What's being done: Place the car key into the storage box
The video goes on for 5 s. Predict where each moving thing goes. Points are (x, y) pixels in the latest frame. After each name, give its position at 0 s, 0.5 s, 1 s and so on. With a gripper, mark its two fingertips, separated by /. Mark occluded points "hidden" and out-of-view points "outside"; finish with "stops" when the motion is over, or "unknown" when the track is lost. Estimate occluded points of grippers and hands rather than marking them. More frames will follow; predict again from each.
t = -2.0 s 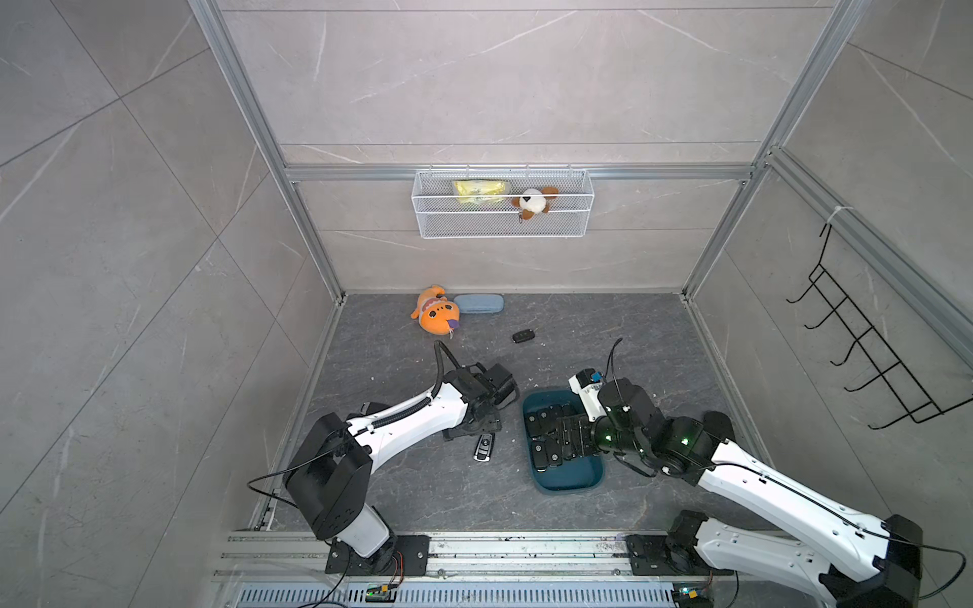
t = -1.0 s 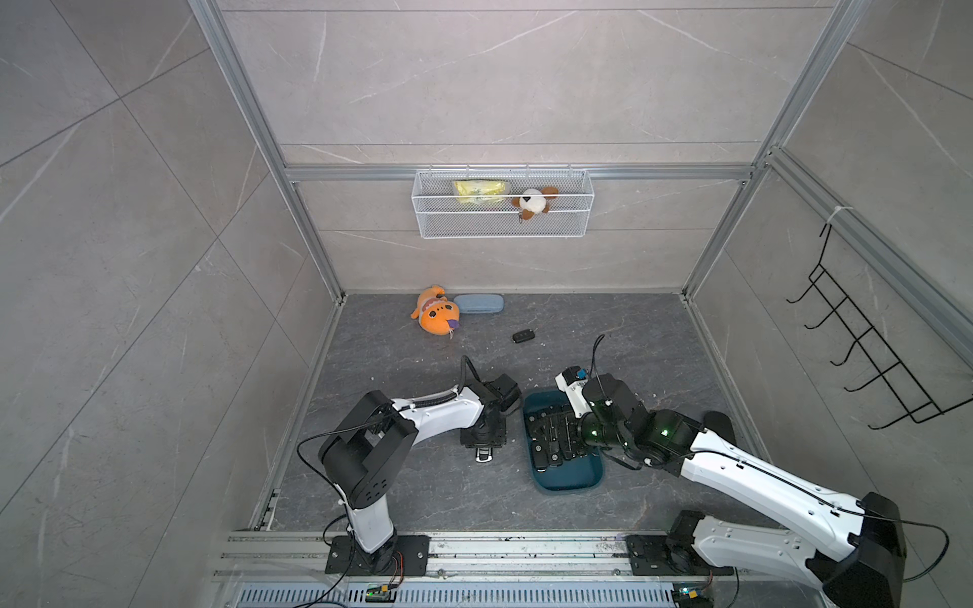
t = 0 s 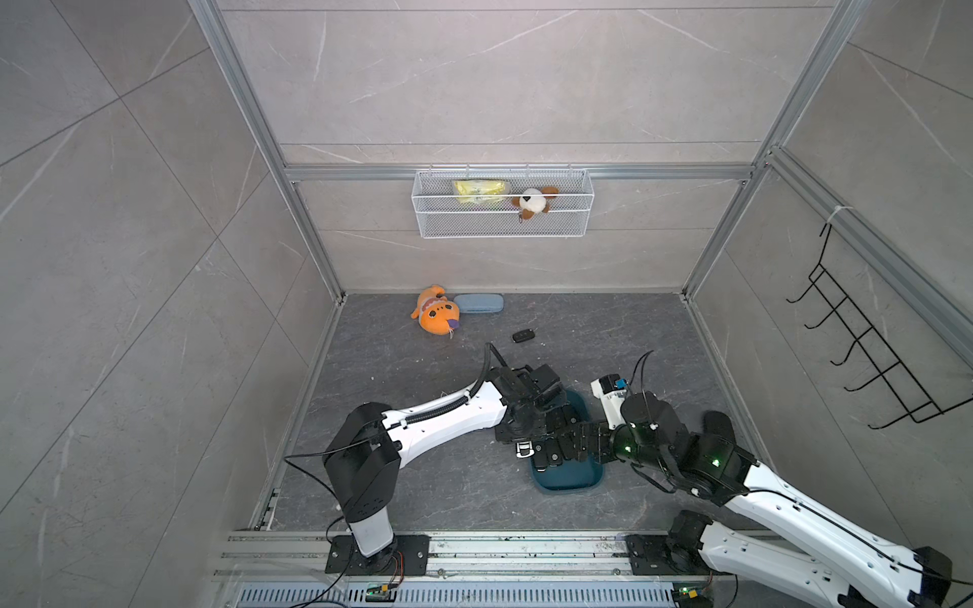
black and silver car key: (523, 444) (552, 456) (568, 468) (573, 473) stops
robot's left gripper: (517, 438)/(533, 435) (544, 451)/(560, 448) (562, 466)/(578, 463) (568, 471)/(583, 468) (564, 475)/(586, 471) (561, 464)/(583, 459) (513, 426)/(553, 416) (433, 420)/(471, 402) (389, 421)/(424, 398) (376, 425)/(401, 403) (378, 427)/(397, 407)
robot's right gripper: (558, 433)/(592, 426) (588, 448)/(621, 443) (602, 457)/(634, 453) (603, 460)/(636, 457) (603, 461)/(636, 458) (599, 460)/(633, 457) (572, 442)/(607, 437) (531, 425)/(565, 420) (493, 413)/(527, 407) (479, 410)/(512, 403) (475, 405)/(507, 395)

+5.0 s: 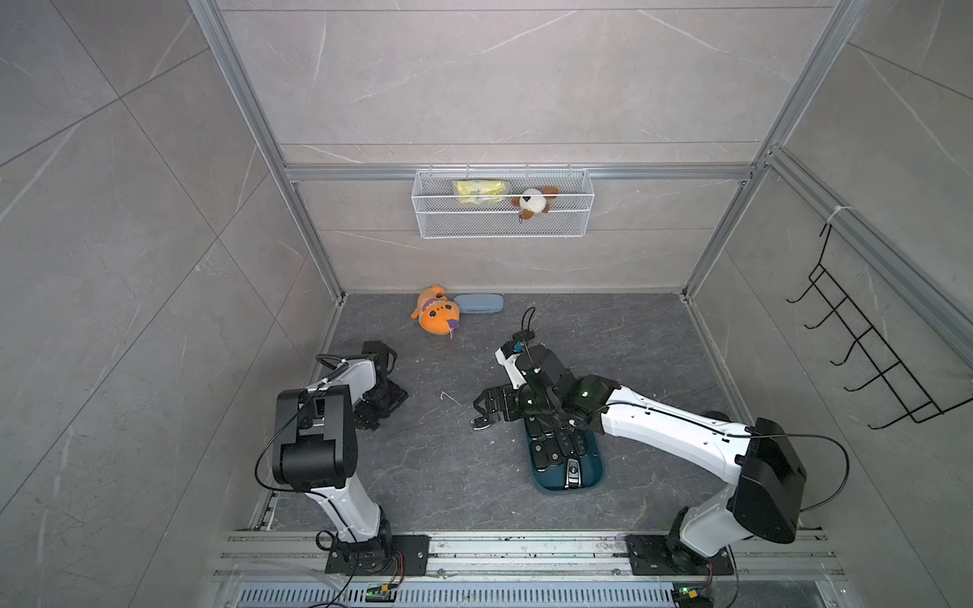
wide black car key: (379, 410) (377, 405) (376, 403) (377, 401) (395, 405) (442, 417) (479, 422) (493, 422) stops
robot's left gripper: (377, 426)/(397, 406) (374, 412)/(389, 398) (367, 410)/(383, 395) (370, 405)/(381, 395) (389, 407)/(401, 397) (435, 417)/(449, 408) (478, 420)/(494, 414) (486, 417)/(502, 412) stops
robot's right gripper: (475, 405)/(508, 396) (476, 405)/(509, 396) (477, 404)/(511, 395) (477, 403)/(511, 394) (480, 407)/(513, 399) (497, 414)/(530, 406) (534, 438)/(555, 434) (556, 460)/(557, 460) stops

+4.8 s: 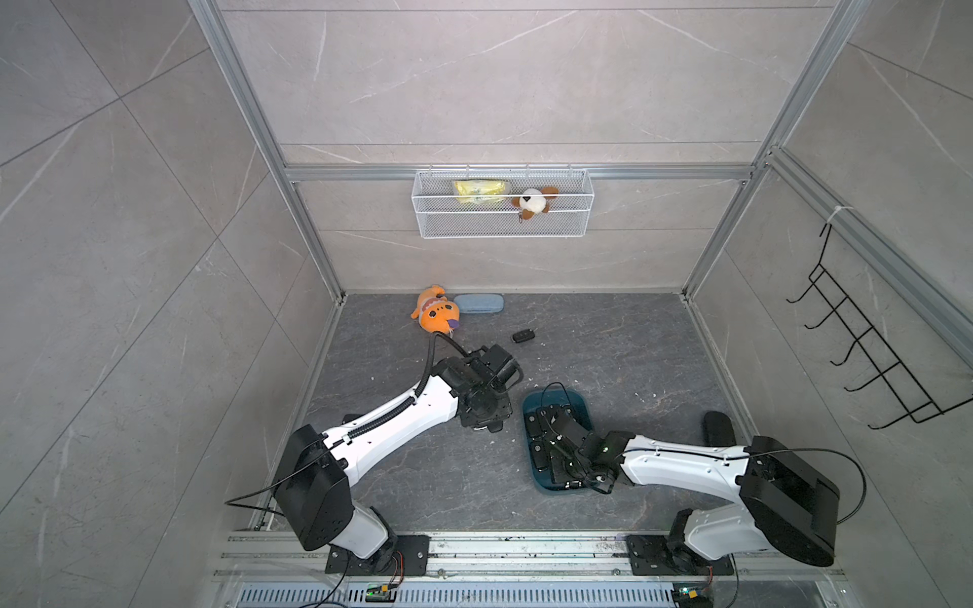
wide black car key: (494, 421) (495, 419) (499, 418) (517, 428) (536, 446) (548, 462) (557, 471) stops
robot's left gripper: (486, 416)/(502, 411) (486, 416)/(501, 411) (488, 413)/(504, 408) (511, 422)/(528, 419) (533, 441)/(550, 439) (547, 456)/(563, 454) (551, 466)/(567, 464) (549, 468)/(573, 465) (546, 464)/(571, 461) (517, 422)/(556, 414) (461, 398)/(499, 385)
robot's right gripper: (555, 467)/(556, 467) (553, 463)/(555, 463) (549, 455)/(552, 454) (546, 446)/(573, 441) (574, 455)/(608, 448) (591, 469)/(625, 461) (593, 471)/(627, 464) (592, 472)/(627, 464) (589, 472)/(625, 464) (570, 449)/(609, 443) (528, 408)/(568, 404)

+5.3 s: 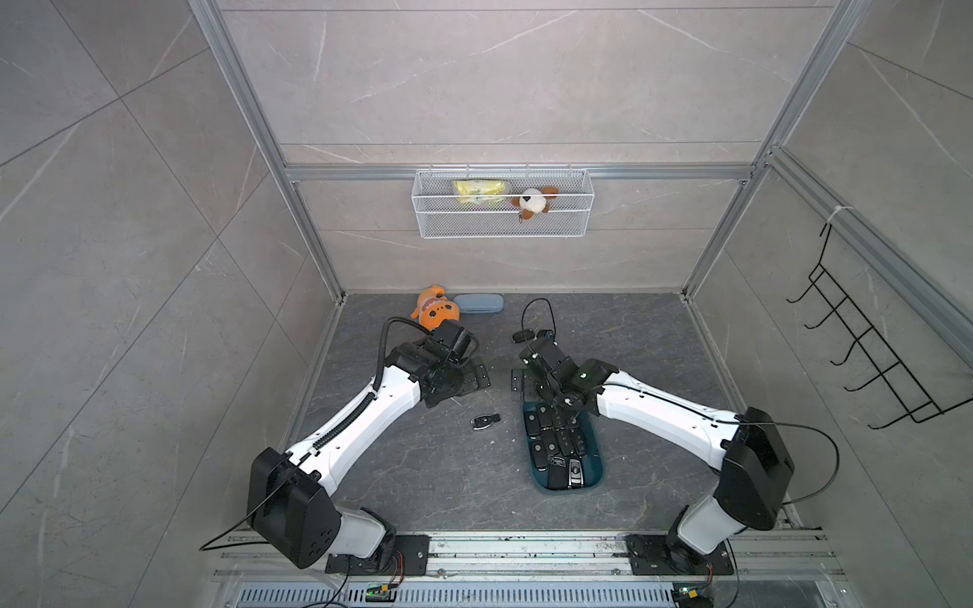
black car key: (523, 336) (523, 336) (522, 336) (520, 337) hidden hidden hidden (515, 355) (547, 373) (571, 402) (570, 413)
robot's left gripper: (446, 393)/(484, 379) (443, 387)/(479, 370) (440, 388)/(476, 368) (434, 388)/(469, 367) (432, 391)/(467, 371) (429, 395)/(464, 374) (437, 397)/(471, 377) (447, 394)/(481, 374) (471, 395)/(504, 379) (490, 393)/(524, 379) (490, 393)/(524, 379)
robot's right gripper: (514, 382)/(553, 382) (512, 336)/(543, 341) (514, 317)/(541, 326) (496, 323)/(520, 332) (489, 349)/(516, 352) (488, 352)/(513, 349) (500, 350)/(511, 348) (507, 354)/(518, 353) (540, 370)/(553, 369) (565, 413)/(579, 413) (561, 423)/(574, 422)

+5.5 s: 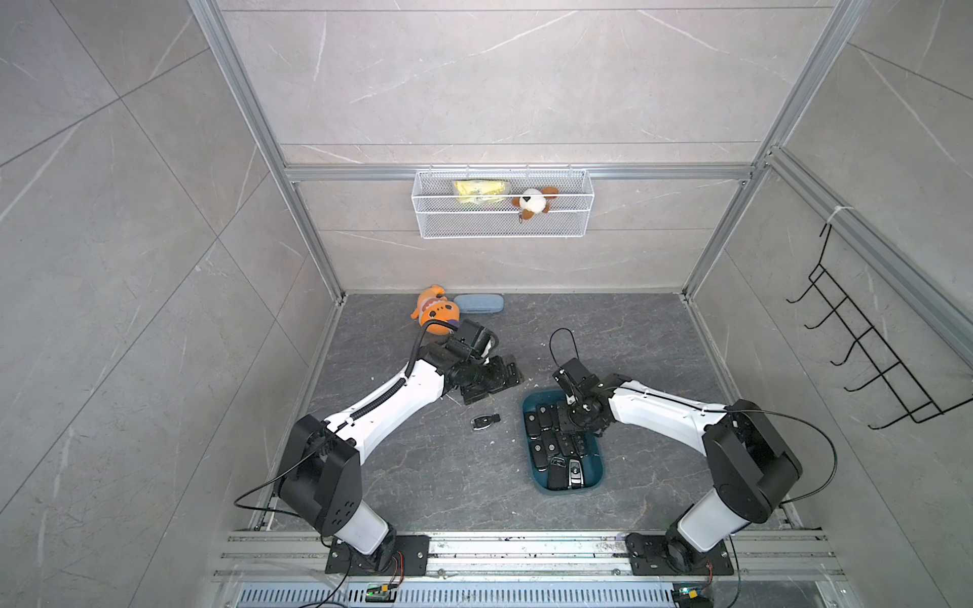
black car key: hidden hidden hidden (357, 421) (357, 421) (357, 421) (358, 421) (365, 423) (403, 416) (457, 409) (511, 416)
robot's left gripper: (490, 393)/(524, 380) (483, 392)/(518, 379) (439, 386)/(474, 369) (384, 409)/(412, 383) (357, 423)/(378, 396) (346, 435)/(364, 410) (346, 432)/(359, 416) (355, 429)/(363, 418) (395, 416)/(406, 407) (448, 404)/(460, 397) (508, 405)/(520, 402)
robot's right gripper: (559, 424)/(577, 423) (547, 408)/(577, 407) (531, 384)/(567, 385) (508, 375)/(541, 374) (482, 377)/(509, 374) (479, 374)/(506, 370) (480, 376)/(508, 371) (484, 381)/(512, 378) (496, 389)/(524, 385) (521, 403)/(550, 397) (555, 422)/(588, 417)

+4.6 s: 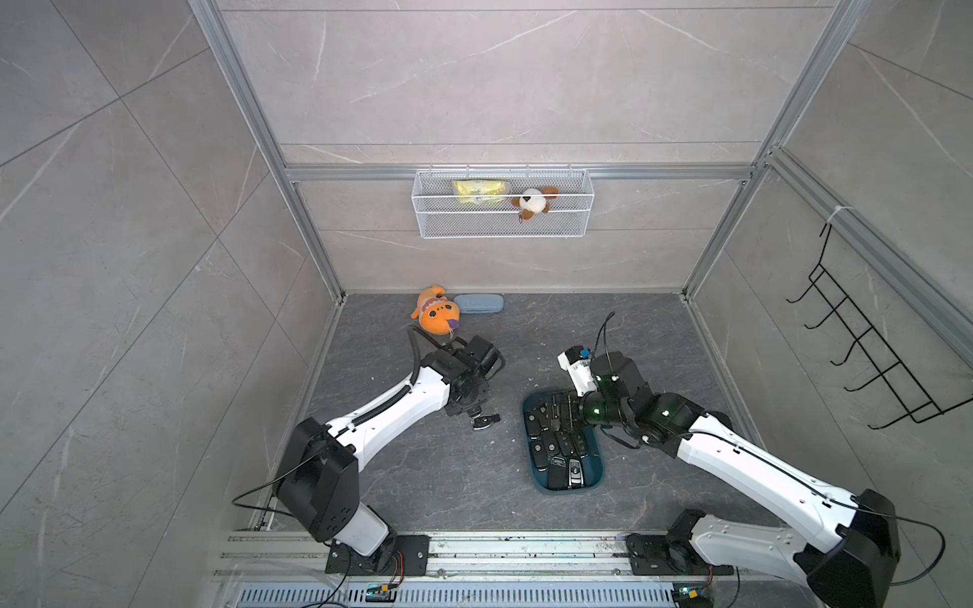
black car key: (471, 407) (526, 420) (541, 426) (543, 430) (543, 430) (543, 429) (543, 429) hidden hidden hidden (543, 429)
robot's left gripper: (465, 402)/(477, 396) (518, 412)/(531, 409) (535, 420)/(547, 418) (536, 426)/(549, 425) (533, 421)/(555, 418) (493, 399)/(531, 387) (434, 406)/(472, 386) (390, 419)/(427, 393) (386, 430)/(424, 404) stops
robot's right gripper: (531, 409)/(561, 402) (562, 426)/(597, 420) (577, 433)/(613, 429) (577, 434)/(614, 430) (573, 434)/(610, 430) (550, 425)/(585, 421) (492, 437)/(527, 426) (459, 447)/(495, 437) (454, 437)/(491, 430) (457, 427)/(493, 420) (468, 425)/(488, 419)

